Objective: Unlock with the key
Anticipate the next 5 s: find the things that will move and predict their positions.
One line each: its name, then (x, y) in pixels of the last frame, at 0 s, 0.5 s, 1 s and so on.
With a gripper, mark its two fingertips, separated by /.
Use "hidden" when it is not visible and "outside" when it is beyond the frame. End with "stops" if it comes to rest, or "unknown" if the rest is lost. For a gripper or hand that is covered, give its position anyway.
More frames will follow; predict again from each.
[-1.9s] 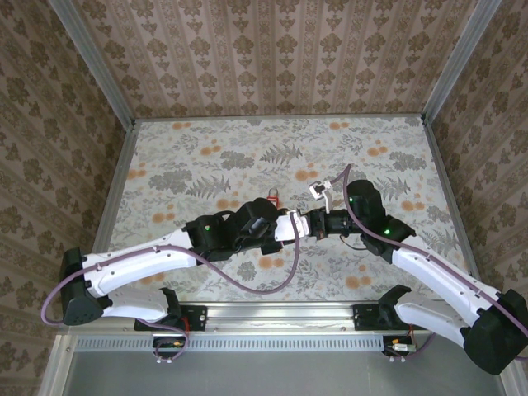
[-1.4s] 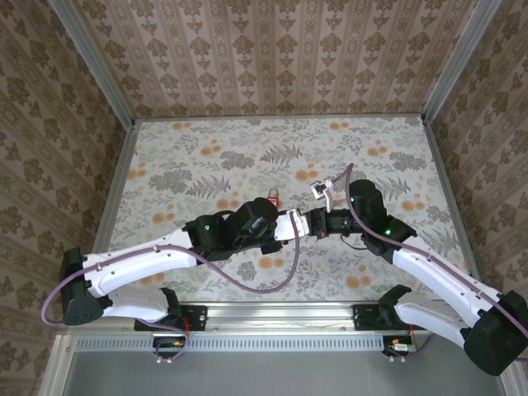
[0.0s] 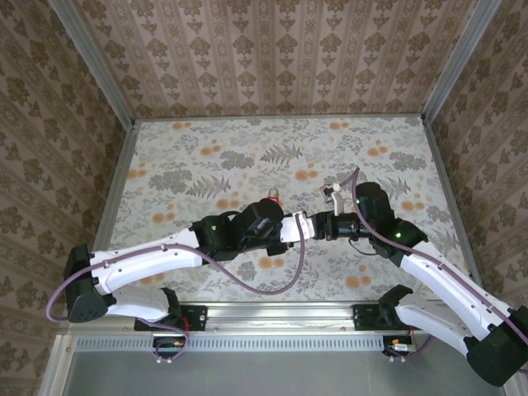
robot's left gripper: (297, 224)/(299, 231) (297, 227)/(299, 233) (295, 238)/(297, 243) (296, 238)/(298, 242) (286, 241)/(288, 245) (280, 237)/(281, 242) (280, 236)/(281, 241) (281, 235)/(283, 240) (282, 236)/(283, 241) (280, 237)/(281, 242) (277, 238)/(279, 243)
robot's right gripper: (297, 225)/(304, 224) (297, 228)/(301, 228) (297, 237)/(303, 239) (299, 236)/(306, 238) (308, 221)/(315, 222) (302, 233)/(305, 234) (295, 231)/(298, 232) (293, 232)/(295, 233) (291, 232)/(293, 232) (289, 235)/(289, 235) (285, 236)/(286, 236)

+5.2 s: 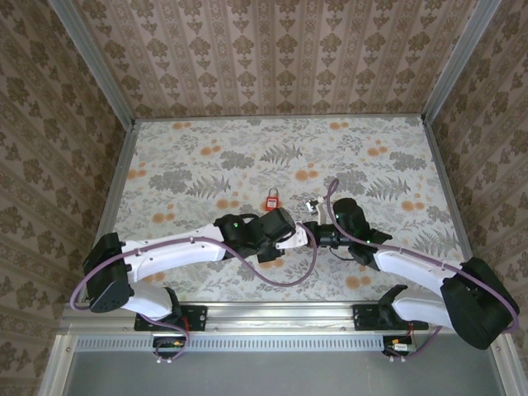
robot's left gripper: (278, 237)/(279, 242) (280, 234)/(281, 239) (279, 231)/(280, 236) (279, 220)/(280, 225) (279, 215)/(280, 220) (283, 217)/(285, 222) (284, 225)/(286, 230) (286, 227)/(288, 234) (285, 226)/(287, 233) stops
robot's right gripper: (286, 235)/(287, 236) (286, 231)/(288, 232) (286, 229)/(287, 229) (287, 220)/(287, 220) (287, 215)/(288, 215) (287, 221)/(292, 223) (288, 222)/(293, 224) (287, 225)/(291, 226) stops

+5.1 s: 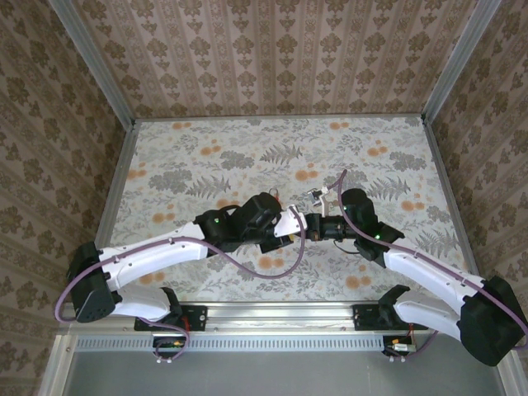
robot's left gripper: (286, 221)/(290, 235) (284, 220)/(290, 241) (268, 222)/(275, 238) (277, 206)/(288, 225) (277, 204)/(288, 221) (275, 201)/(287, 217) (271, 199)/(283, 215) (270, 202)/(283, 218) (261, 207)/(274, 222) (238, 207)/(255, 219) (215, 206)/(235, 215)
robot's right gripper: (286, 227)/(287, 227) (291, 225)/(292, 225) (299, 215)/(300, 216) (298, 215)/(300, 216) (299, 214)/(300, 215) (299, 216)/(300, 217) (297, 217)/(299, 218) (295, 221)/(296, 221) (285, 228)/(287, 229) (260, 224)/(262, 225) (237, 227)/(239, 228)

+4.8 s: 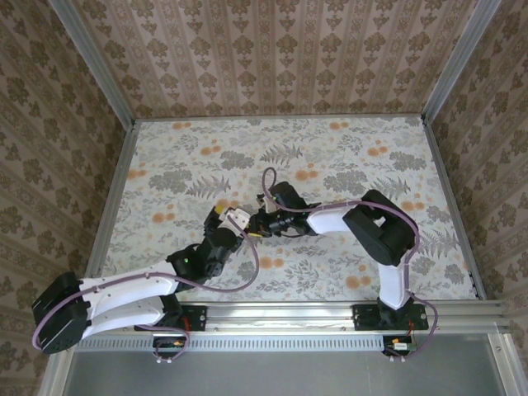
robot's left gripper: (222, 208)/(241, 218) (212, 208)/(232, 216) (213, 208)/(233, 216) (212, 207)/(233, 216) (209, 204)/(232, 212) (209, 213)/(230, 219) (198, 219)/(219, 221) (201, 222)/(221, 224) (201, 211)/(223, 212) (211, 199)/(233, 202) (221, 194)/(243, 199)
robot's right gripper: (244, 230)/(246, 231) (234, 228)/(236, 229) (233, 229)/(239, 230) (240, 228)/(249, 229) (253, 218)/(263, 218) (286, 208)/(296, 209) (289, 208)/(299, 210) (300, 204)/(310, 206) (322, 192)/(334, 195) (317, 191)/(329, 194) (321, 210)/(333, 212)

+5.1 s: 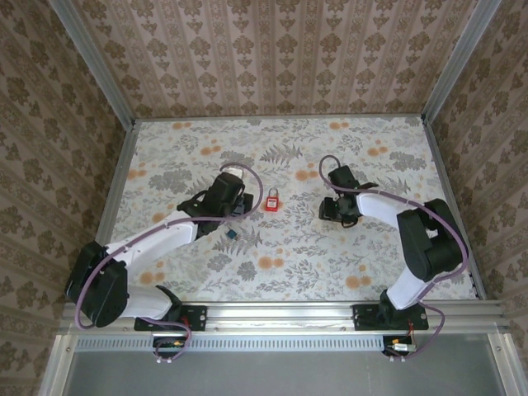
small metal key: hidden hidden (337, 209) (337, 209) (337, 209) (337, 208) (339, 205) (334, 197) (320, 195) (305, 196) (304, 196)
robot's left gripper: (223, 193)/(245, 198) (230, 189)/(252, 194) (232, 189)/(254, 195) (233, 189)/(255, 194) (234, 189)/(256, 195) (235, 190)/(257, 196) (239, 190)/(260, 197) (274, 199)/(289, 212) (299, 201)/(310, 218) (304, 199)/(312, 213) (306, 201)/(311, 209)
robot's right gripper: (324, 215)/(336, 217) (341, 206)/(348, 208) (344, 220)/(349, 226) (341, 211)/(346, 217) (342, 214)/(346, 221) (342, 214)/(343, 216) (345, 202)/(346, 203) (342, 193)/(343, 194) (317, 190)/(318, 191) (310, 193)/(311, 194) (310, 193)/(310, 193)

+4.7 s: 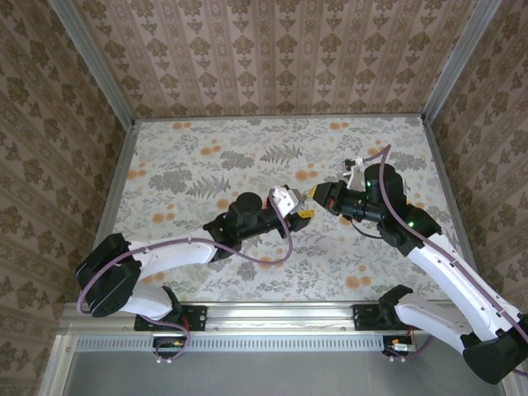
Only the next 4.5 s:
small metal key: (304, 196) (304, 196) (304, 196) (303, 196) (303, 196) (301, 204) (297, 208) (293, 209) (291, 212) (290, 215)
robot's left gripper: (305, 200)/(312, 211) (306, 203)/(310, 209) (301, 198)/(308, 209) (303, 202)/(305, 206) (301, 202)/(302, 203) (302, 208)/(302, 209) (293, 206)/(293, 206) (290, 217)/(291, 217) (290, 220)/(290, 220) (290, 222)/(290, 222)
robot's right gripper: (309, 193)/(310, 193) (310, 193)/(311, 193) (310, 192)/(311, 193) (309, 192)/(310, 193) (309, 194)/(310, 195) (311, 192)/(316, 196) (307, 201)/(313, 202) (296, 208)/(301, 202) (291, 214)/(295, 210) (289, 215)/(290, 214)

